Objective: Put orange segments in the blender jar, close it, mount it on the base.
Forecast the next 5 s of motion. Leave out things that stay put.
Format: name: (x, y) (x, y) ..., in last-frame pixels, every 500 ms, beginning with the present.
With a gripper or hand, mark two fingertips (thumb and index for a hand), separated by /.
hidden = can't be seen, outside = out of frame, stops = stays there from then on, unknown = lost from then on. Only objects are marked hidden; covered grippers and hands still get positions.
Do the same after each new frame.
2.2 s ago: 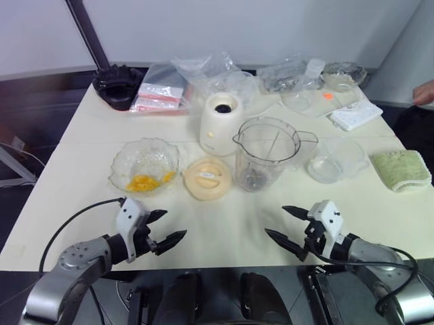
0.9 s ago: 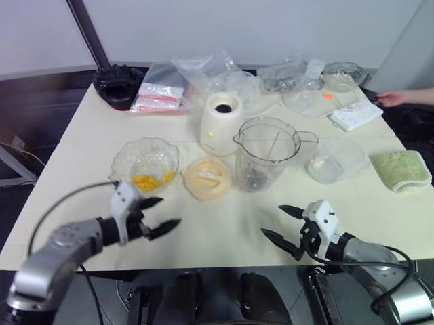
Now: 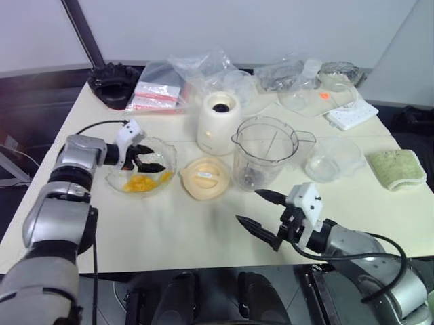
orange segment: (167, 177) (167, 177) (168, 175) (159, 158) (152, 133) (220, 74) (247, 117) (257, 174) stops
left gripper: (155, 152)/(166, 169) (160, 160)/(170, 176) (164, 169)/(170, 178) (156, 158)/(160, 163) (148, 133)/(152, 138) (213, 72)/(218, 80) (252, 85)/(256, 105) (267, 111)/(270, 142) (229, 110)/(233, 142) (211, 146)/(220, 175) (211, 148)/(219, 178)
right gripper: (254, 191)/(235, 215) (258, 194)/(237, 216) (260, 191)/(238, 213) (259, 187)/(237, 209) (269, 187)/(246, 208) (326, 173)/(297, 191) (341, 169)/(308, 185) (350, 173)/(314, 186) (382, 198)/(345, 198) (393, 174)/(362, 175) (383, 168)/(353, 170)

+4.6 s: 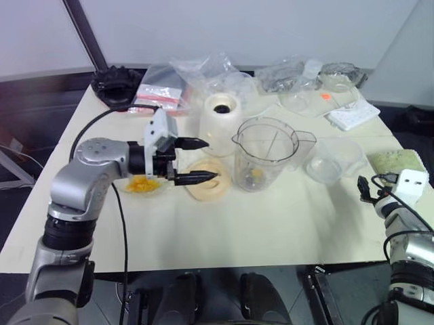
translucent plastic measuring cup: (336, 160) (332, 159) (329, 157) (331, 156) (332, 155) (330, 102) (318, 73) (298, 79) (291, 86) (290, 91) (304, 81)
left gripper: (210, 145)/(218, 175) (211, 149)/(219, 179) (212, 149)/(221, 180) (210, 150)/(219, 180) (207, 146)/(217, 175) (208, 136)/(218, 163) (208, 131)/(218, 158) stops
right gripper: (389, 173)/(359, 176) (382, 167)/(352, 169) (373, 160)/(346, 163) (364, 157)/(350, 159) (361, 154)/(354, 156) (363, 93)/(357, 94) (352, 55)/(346, 57) (328, 54)/(322, 58) (319, 57)/(313, 62) (316, 58)/(310, 64) (336, 54)/(330, 58)

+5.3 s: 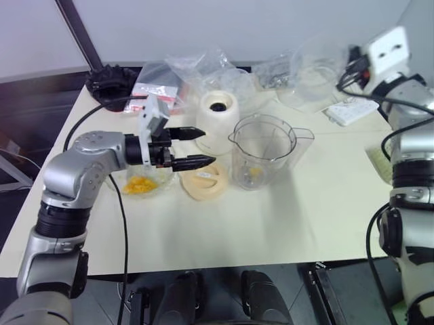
orange segment: (253, 173) (253, 173) (253, 173) (253, 173) (253, 173) (253, 173) (258, 173) (261, 173) (264, 174) stops
translucent plastic measuring cup: (319, 70) (368, 109) (343, 146) (335, 153) (331, 153) (334, 154) (338, 156) (342, 159) stops
peach blender lid: (203, 179) (203, 179) (203, 179) (203, 179) (203, 179) (203, 179) (207, 179) (211, 178) (216, 177) stops
clear blender jar: (260, 152) (260, 152) (260, 152) (260, 152) (260, 152) (260, 152) (267, 152) (270, 153) (274, 154) stops
left gripper: (206, 133)/(216, 159) (208, 134)/(218, 159) (211, 137)/(220, 164) (210, 141)/(220, 167) (207, 145)/(216, 171) (190, 155)/(196, 179) (207, 156)/(206, 181) (210, 163)/(209, 186) (212, 167)/(214, 190) (215, 171)/(215, 184) (213, 171)/(214, 178)
right gripper: (357, 49)/(351, 52) (402, 111)/(395, 112) (370, 147)/(363, 148) (363, 157)/(353, 158) (368, 170)/(343, 171) (377, 198)/(342, 194) (339, 195)/(313, 203) (313, 193)/(288, 206) (294, 192)/(269, 207) (290, 189)/(265, 205) (287, 187)/(263, 203)
human hand: outside outside outside (360, 87)/(360, 95) (353, 91)/(352, 96) (355, 89)/(353, 95) (361, 94)/(359, 100) outside outside outside outside

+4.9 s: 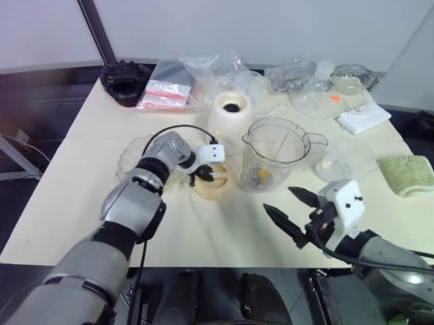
peach blender lid: (214, 179) (217, 167) (204, 139) (259, 98) (297, 120) (285, 131) (281, 142) stops
left gripper: (213, 173)/(214, 180) (216, 161)/(216, 169) (203, 131)/(203, 140) (259, 90)/(258, 102) (297, 111)/(295, 124) (285, 122)/(283, 132) (281, 134)/(281, 143) stops
right gripper: (288, 188)/(263, 204) (286, 185)/(263, 202) (297, 183)/(274, 199) (324, 167)/(296, 178) (331, 172)/(300, 179) (332, 173)/(302, 179) (333, 169)/(302, 175) (332, 165)/(302, 168) (319, 156)/(298, 161) (309, 157)/(302, 159) (310, 158)/(303, 160)

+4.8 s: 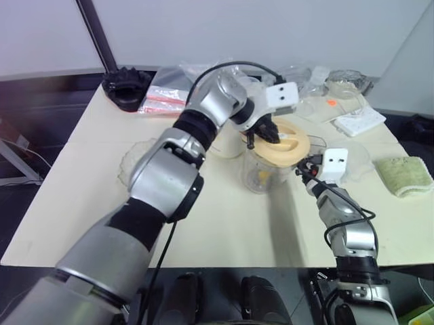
orange segment: (263, 176) (266, 178) (261, 177) (259, 177) (262, 179) (264, 180) (262, 178) (261, 174) (269, 168) (285, 139) (275, 96)
translucent plastic measuring cup: (343, 162) (344, 165) (340, 163) (339, 163) (341, 165) (343, 166) (341, 163) (341, 158) (342, 156) (341, 154) (336, 152)
peach blender lid: (277, 142) (279, 144) (275, 145) (273, 146) (276, 145) (278, 147) (276, 144) (274, 140) (284, 132) (305, 91) (295, 28)
clear blender jar: (273, 157) (275, 160) (270, 160) (268, 159) (271, 160) (273, 162) (271, 159) (270, 155) (279, 149) (297, 115) (285, 67)
left gripper: (279, 135)/(279, 143) (281, 137)/(282, 145) (276, 137)/(276, 146) (274, 137)/(273, 146) (276, 137)/(277, 146) (279, 136)/(281, 147) (279, 126)/(283, 143) (277, 87)/(285, 107) (249, 74)/(262, 92) (206, 120)/(220, 134) (194, 131)/(209, 143)
right gripper: (309, 157)/(302, 159) (311, 158)/(304, 160) (306, 158)/(299, 160) (304, 158)/(297, 160) (307, 159)/(300, 161) (308, 160)/(302, 162) (307, 157)/(300, 159) (307, 153)/(300, 155) (317, 147)/(310, 149) (338, 112)/(331, 114) (330, 55)/(323, 57)

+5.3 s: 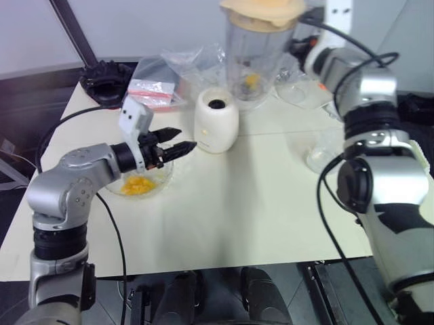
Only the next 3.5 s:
orange segment: (252, 81) (225, 81) (217, 85) (216, 87) (221, 93) stops
peach blender lid: (264, 4) (228, 7) (219, 14) (215, 19) (222, 30) (220, 30) stops
clear blender jar: (258, 51) (224, 53) (217, 58) (215, 61) (220, 68) stops
left gripper: (182, 131)/(197, 144) (174, 126)/(191, 138) (162, 118)/(179, 131) (156, 116)/(174, 128) (155, 115)/(174, 127) (160, 117)/(178, 128) (165, 119)/(183, 130) (178, 131)/(195, 142)
right gripper: (300, 35)/(293, 38) (269, 37)/(261, 39) (258, 42)/(251, 45) (254, 45)/(246, 48) (259, 53)/(252, 56) (263, 60)/(251, 68) (268, 67)/(250, 81) (271, 75)/(250, 91)

